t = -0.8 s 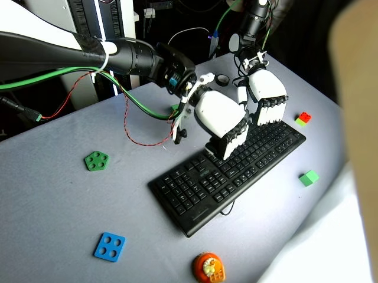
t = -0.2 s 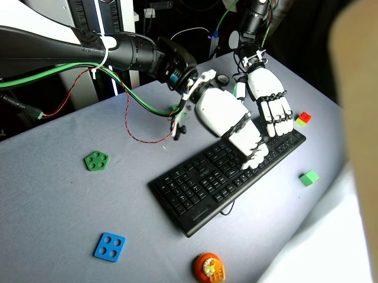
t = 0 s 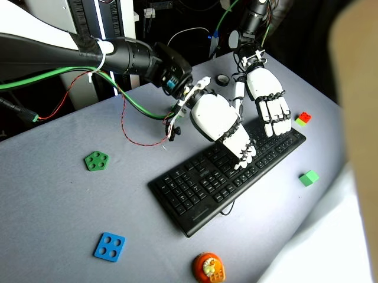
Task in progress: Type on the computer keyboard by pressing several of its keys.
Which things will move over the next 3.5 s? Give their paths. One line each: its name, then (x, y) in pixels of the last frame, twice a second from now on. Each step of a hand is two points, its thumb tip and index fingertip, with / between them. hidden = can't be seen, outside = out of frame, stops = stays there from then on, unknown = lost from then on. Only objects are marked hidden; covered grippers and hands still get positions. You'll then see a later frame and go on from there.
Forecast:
left white robot hand: (236, 127)/(254, 153) (239, 130)/(249, 152) (242, 129)/(250, 151) (242, 129)/(253, 151) (242, 129)/(255, 150) (244, 125)/(258, 151) (243, 118)/(255, 153) (229, 115)/(242, 152)
right white robot hand: (237, 113)/(269, 136) (232, 112)/(256, 136) (234, 112)/(255, 136) (236, 113)/(259, 138) (238, 114)/(262, 139) (241, 119)/(267, 143) (242, 123)/(270, 147) (241, 128)/(272, 149)

